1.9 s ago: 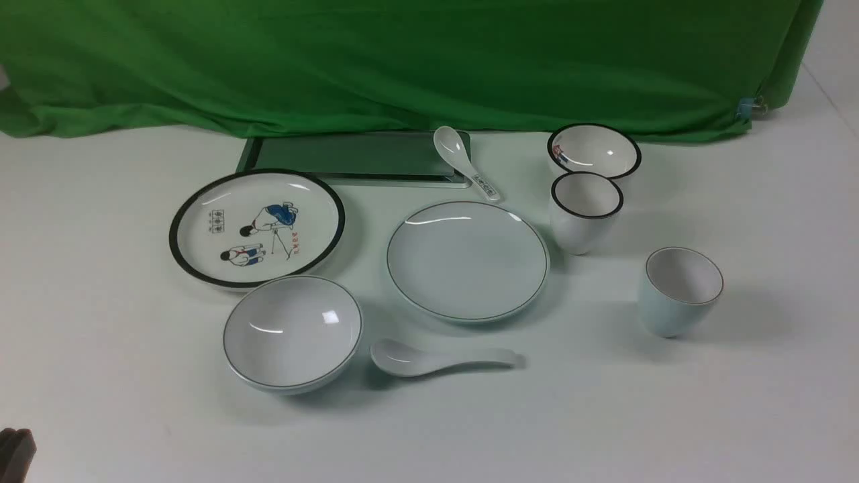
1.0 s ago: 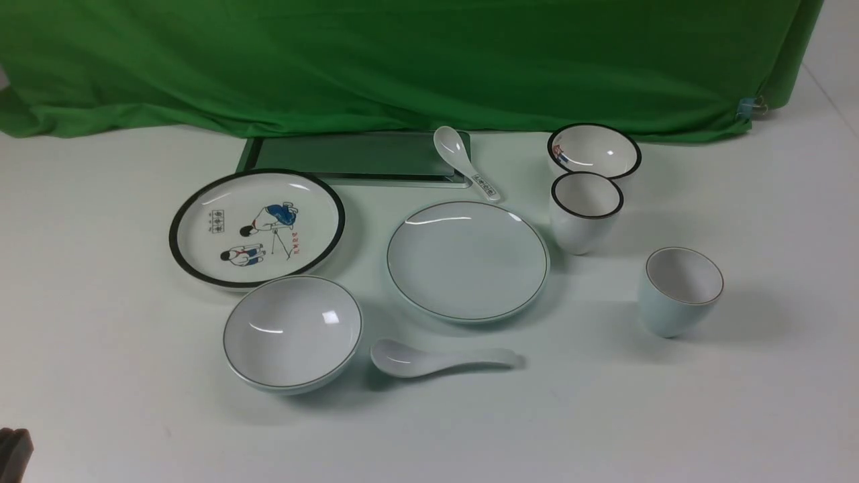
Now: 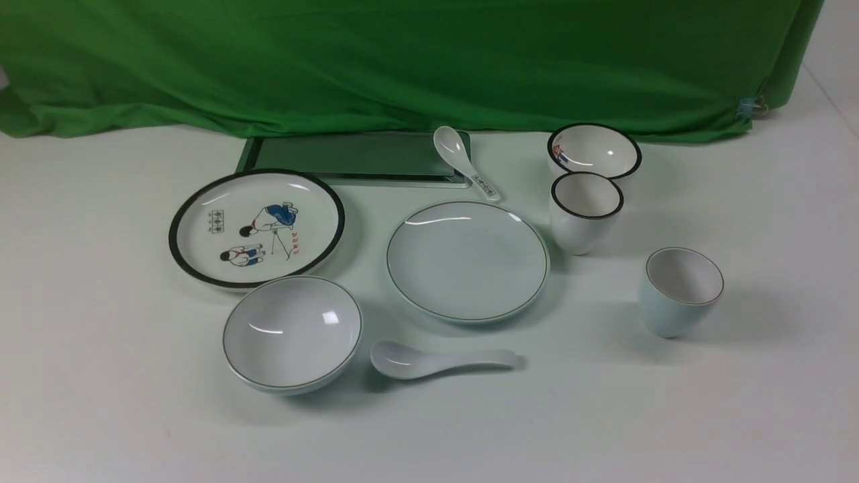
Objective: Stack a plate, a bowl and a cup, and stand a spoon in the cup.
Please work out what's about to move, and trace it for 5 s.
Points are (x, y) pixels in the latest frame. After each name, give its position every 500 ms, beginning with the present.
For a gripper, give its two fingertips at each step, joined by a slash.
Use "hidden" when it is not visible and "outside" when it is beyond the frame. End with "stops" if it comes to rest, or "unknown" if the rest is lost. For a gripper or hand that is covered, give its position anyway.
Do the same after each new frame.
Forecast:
pale blue bowl: (293, 335) (293, 335) (294, 336) (302, 337) (320, 337) (321, 337) (370, 280) (445, 203) (470, 246) stops
pale blue cup: (680, 291) (680, 291) (680, 291) (680, 291) (680, 291) (680, 291) (680, 291) (680, 291) (680, 291) (679, 288) (655, 273)
robot's left gripper: outside (85, 192)/(86, 192) (221, 324)/(271, 323) (259, 331)/(278, 331) (349, 234)/(349, 234) (261, 300)/(298, 309) (276, 305)/(280, 306) (408, 199)/(411, 200) (418, 223)/(436, 227) outside/(360, 2) (115, 233)/(116, 233)
robot's right gripper: outside outside (725, 302)/(742, 294) (714, 297)/(743, 282) (708, 298)/(734, 284) (705, 299)/(731, 285) (705, 298)/(731, 284) (701, 290)/(728, 277) (690, 298)/(748, 278) (684, 284)/(723, 277) (661, 245)/(668, 242)

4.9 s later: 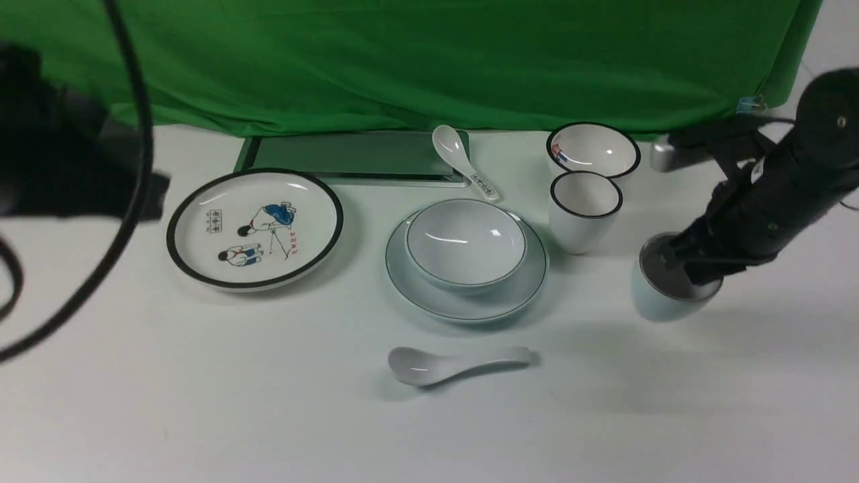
pale blue cup: (675, 278) (572, 256) (470, 233) stops
plain white ceramic spoon: (458, 365) (458, 365) (458, 365) (458, 365) (458, 365) (458, 365) (458, 365) (457, 379) (458, 383) (460, 384) (471, 395)
robot's left gripper: (138, 153)/(139, 153) (119, 405)/(120, 405) (145, 375)/(145, 376) (147, 375)/(147, 375) (150, 377)/(150, 377) (149, 377)/(150, 377) (150, 377)/(150, 377) (150, 379)/(151, 379) (149, 389)/(149, 389) stops
robot's right gripper: (692, 276)/(699, 273) (500, 183)/(506, 179) (490, 219)/(495, 215) (487, 223)/(493, 220) (479, 225)/(498, 213) (466, 194)/(501, 170) (399, 312)/(399, 311) (393, 344)/(395, 343) (452, 412)/(457, 406) (444, 358)/(466, 346) (413, 391)/(413, 391)

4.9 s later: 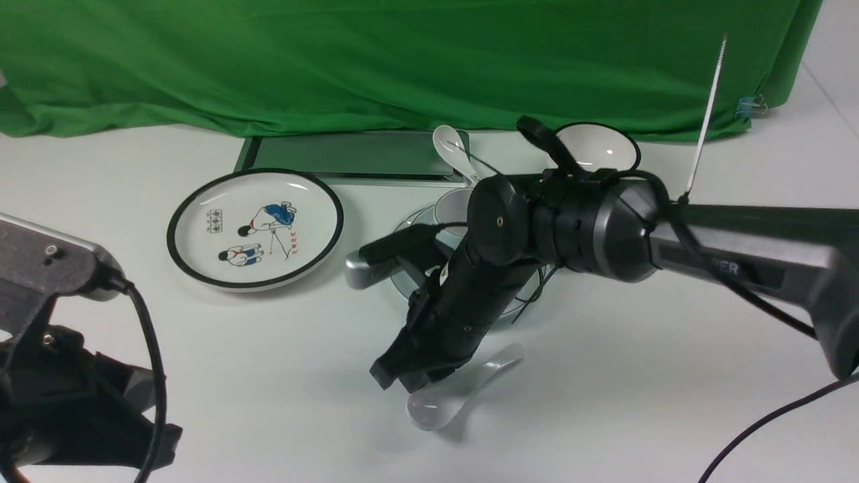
plain white ceramic spoon: (463, 389) (503, 419) (544, 448) (493, 302) (443, 156) (448, 176) (452, 192) stops
robot's left gripper: (154, 386)/(155, 386) (152, 389)/(152, 389) (152, 389)/(152, 389) (152, 388)/(153, 388) (156, 381)/(156, 381) (156, 381)/(156, 381) (140, 373)/(141, 373) (27, 358)/(27, 358) (41, 388)/(42, 389) stops
robot's right gripper: (406, 378)/(407, 377) (490, 418)/(492, 416) (505, 399)/(537, 378) (502, 409)/(514, 398) (410, 113)/(425, 104) (436, 148)/(449, 140) (452, 152)/(469, 141) (660, 160)/(661, 159) (713, 382)/(716, 379) (756, 432)/(757, 431) outside

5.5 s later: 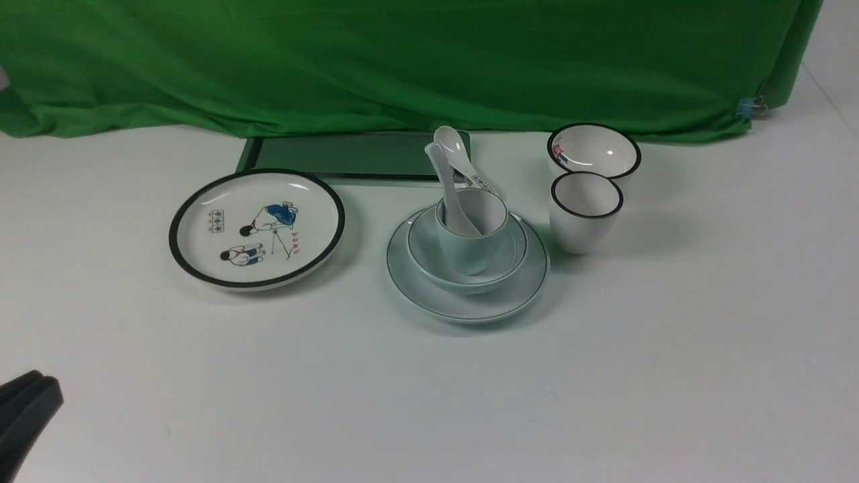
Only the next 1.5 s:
robot's left gripper: (41, 390)/(43, 390) (45, 393)/(47, 394) (45, 449)/(46, 449) (45, 446)/(46, 446)

